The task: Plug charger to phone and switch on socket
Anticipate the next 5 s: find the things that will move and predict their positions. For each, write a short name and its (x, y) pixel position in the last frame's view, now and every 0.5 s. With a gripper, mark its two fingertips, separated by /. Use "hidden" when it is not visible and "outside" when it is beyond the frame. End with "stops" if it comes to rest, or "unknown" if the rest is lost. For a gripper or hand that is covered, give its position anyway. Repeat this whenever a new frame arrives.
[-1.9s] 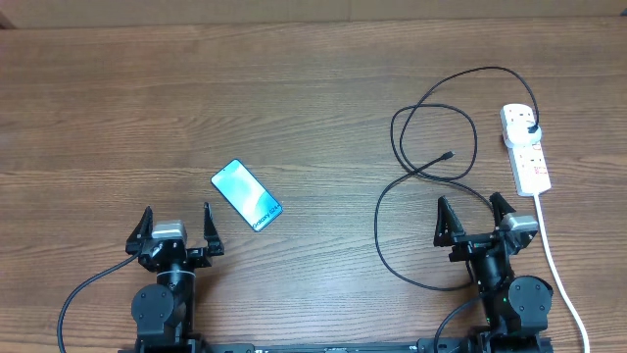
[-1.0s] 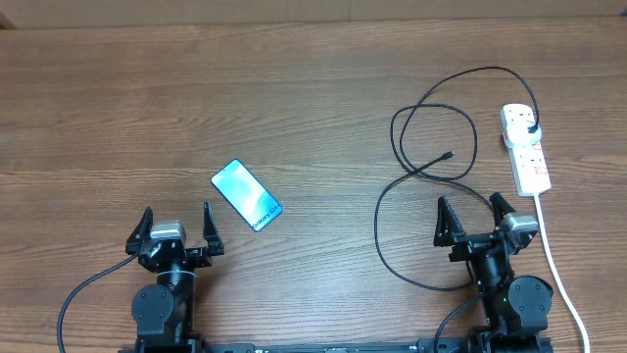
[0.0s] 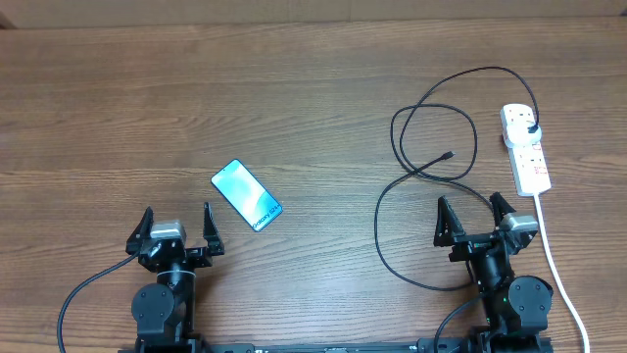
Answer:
robot's left gripper: (152, 211)/(205, 206) (152, 211)/(206, 206) (152, 211)/(206, 206) (152, 211)/(206, 206) (152, 211)/(206, 206) (152, 211)/(205, 206) (153, 211)/(207, 206) (166, 210)/(218, 209) (162, 193)/(217, 194) (179, 174)/(230, 171) (205, 186)/(248, 176)

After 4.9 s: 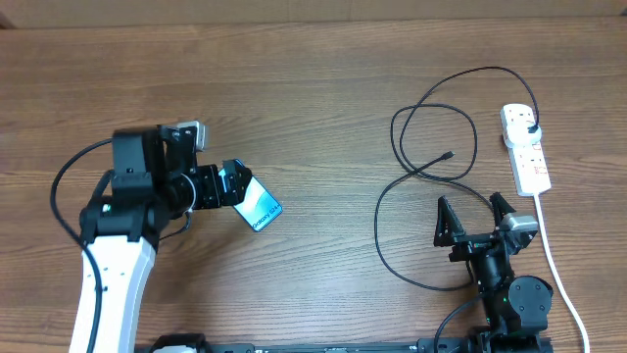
robot's left gripper: (205, 181)/(248, 175) (196, 193)/(244, 173) (185, 166)/(235, 143) (201, 177)/(249, 157) (209, 189)/(249, 161) (220, 196)/(255, 167) (226, 202)/(261, 173) (232, 211)/(266, 183) (235, 208)/(262, 188) stops

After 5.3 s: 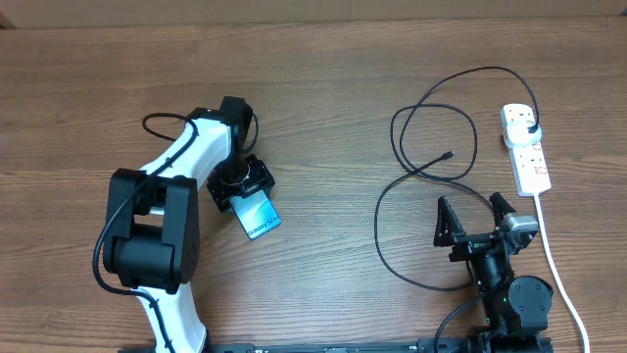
blue-screen smartphone: (250, 202) (253, 203) (259, 206) (267, 212) (276, 220) (283, 226) (285, 227) (285, 227) (285, 227) (292, 218) (299, 208)
robot's left gripper: (236, 211)/(265, 195) (239, 209)/(269, 196) (247, 214)/(277, 200) (258, 224)/(288, 208) (268, 231)/(297, 214) (273, 235)/(301, 217) (274, 238)/(303, 219) (274, 238)/(303, 219) (274, 238)/(303, 219) (282, 231)/(308, 211) (289, 220)/(312, 197)
robot's right gripper: (444, 198)/(492, 194) (444, 198)/(493, 194) (444, 198)/(492, 194) (444, 198)/(492, 194) (444, 198)/(493, 194) (444, 198)/(493, 194) (444, 198)/(492, 194) (444, 198)/(492, 194) (444, 198)/(493, 194) (439, 200)/(487, 193) (414, 218)/(433, 208)

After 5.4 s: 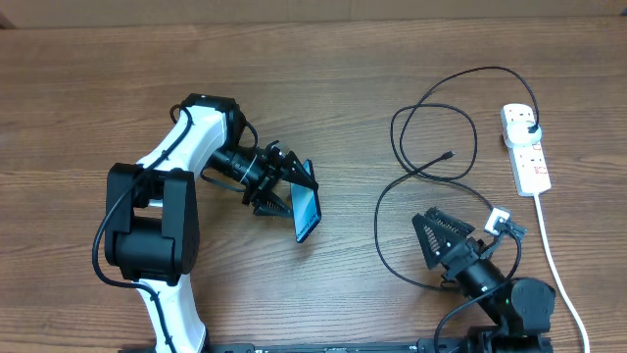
blue-screen smartphone: (305, 200) (310, 188) (315, 175) (313, 166) (310, 162) (309, 162) (310, 162) (315, 166) (316, 171) (315, 167) (361, 169)
robot's left gripper: (296, 212)/(316, 188) (304, 204)/(320, 177) (309, 184)/(321, 157) (311, 178)/(321, 148) (305, 174)/(313, 142) (305, 175)/(313, 142) (305, 175)/(314, 142) (309, 178)/(319, 146) (307, 178)/(317, 146) (309, 179)/(321, 135) (287, 165)/(291, 121)
robot's right gripper: (416, 216)/(429, 209) (413, 211)/(432, 234) (414, 209)/(437, 233) (385, 204)/(416, 217) (326, 216)/(365, 208) (303, 186)/(345, 181) (298, 174)/(328, 172) (309, 172)/(318, 172) (316, 172)/(318, 172) (319, 170)/(319, 170) (362, 170)/(362, 170)

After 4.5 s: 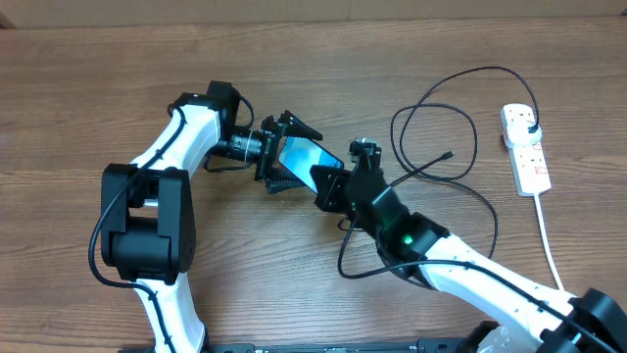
blue-screen smartphone: (315, 167) (361, 169) (345, 172) (329, 168) (312, 167) (302, 168) (298, 164) (291, 162) (291, 172) (295, 176) (298, 172)
robot's left gripper: (309, 179)/(321, 135) (287, 165)/(291, 121) (242, 185)/(263, 147) (269, 181)/(291, 137) (286, 186)/(304, 143) (293, 176)/(303, 153) (300, 160)/(302, 157) (284, 155)/(284, 155) (285, 171)/(285, 170) (291, 171)/(291, 171) (293, 164)/(294, 163)
robot's right gripper: (319, 170)/(319, 170) (362, 170)/(362, 170) (352, 176)/(352, 176) (342, 171)/(342, 171) (323, 175)/(323, 175) (307, 175)/(307, 175) (305, 165)/(304, 176) (320, 175)/(323, 203) (346, 187)/(377, 217) (374, 188)/(406, 220) (426, 146)/(448, 171)

